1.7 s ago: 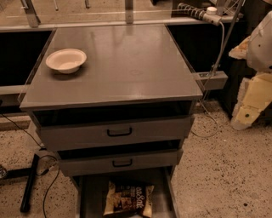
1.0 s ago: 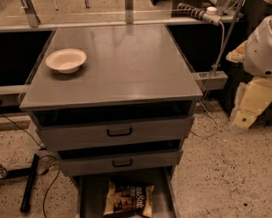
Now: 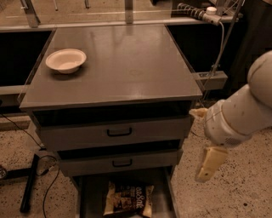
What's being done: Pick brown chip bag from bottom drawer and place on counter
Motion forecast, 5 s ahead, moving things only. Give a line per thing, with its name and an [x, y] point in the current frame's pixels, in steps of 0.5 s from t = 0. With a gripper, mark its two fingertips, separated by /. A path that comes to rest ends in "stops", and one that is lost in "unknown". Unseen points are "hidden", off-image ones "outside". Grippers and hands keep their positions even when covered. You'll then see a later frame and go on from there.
robot gripper: [190, 112]/[199, 180] [185, 122]/[192, 185] [181, 133]/[185, 191] [177, 146]/[180, 197] [171, 160]/[170, 207] [171, 160]/[170, 207] [167, 163]/[166, 208] [161, 169]/[160, 210] [154, 176]/[155, 214] [151, 178]/[152, 216] [144, 181]/[144, 216]

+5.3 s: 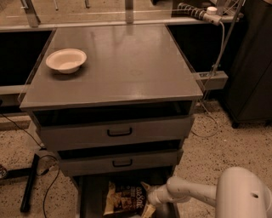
brown chip bag: [128, 199] [128, 199] [128, 201] [128, 203] [129, 203] [129, 204] [130, 206] [134, 205] [140, 201] [146, 193] [153, 186]
robot gripper: [141, 183]/[142, 216] [139, 185]/[139, 216] [138, 188]/[135, 216] [137, 194]/[136, 211] [137, 196]/[137, 208] [137, 197]/[137, 207] [139, 199]/[138, 208] [142, 199]/[143, 208] [147, 195]/[149, 204] [155, 188]/[157, 197] [163, 181]/[165, 190]

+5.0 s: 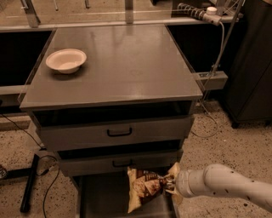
brown chip bag: [153, 186] [154, 182] [155, 178] [158, 170] [163, 154] [167, 140] [167, 127] [160, 96] [152, 78] [144, 60] [139, 55]
robot gripper: [163, 181]/[165, 190] [164, 176]/[167, 186] [166, 172]/[169, 182] [169, 164]/[172, 174] [176, 148]/[178, 158] [180, 133]/[183, 143] [179, 118]/[182, 127] [174, 86]/[177, 97] [166, 68]/[168, 79] [159, 51]/[159, 61] [154, 48]/[152, 58]

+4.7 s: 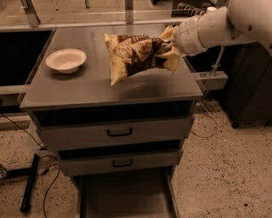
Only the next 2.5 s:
brown chip bag: [141, 54] [138, 56] [134, 59] stops
robot gripper: [156, 45]/[156, 55] [152, 50]/[151, 59] [148, 54]/[146, 63] [148, 53]/[145, 64] [148, 52]/[144, 65] [148, 51]/[144, 66]

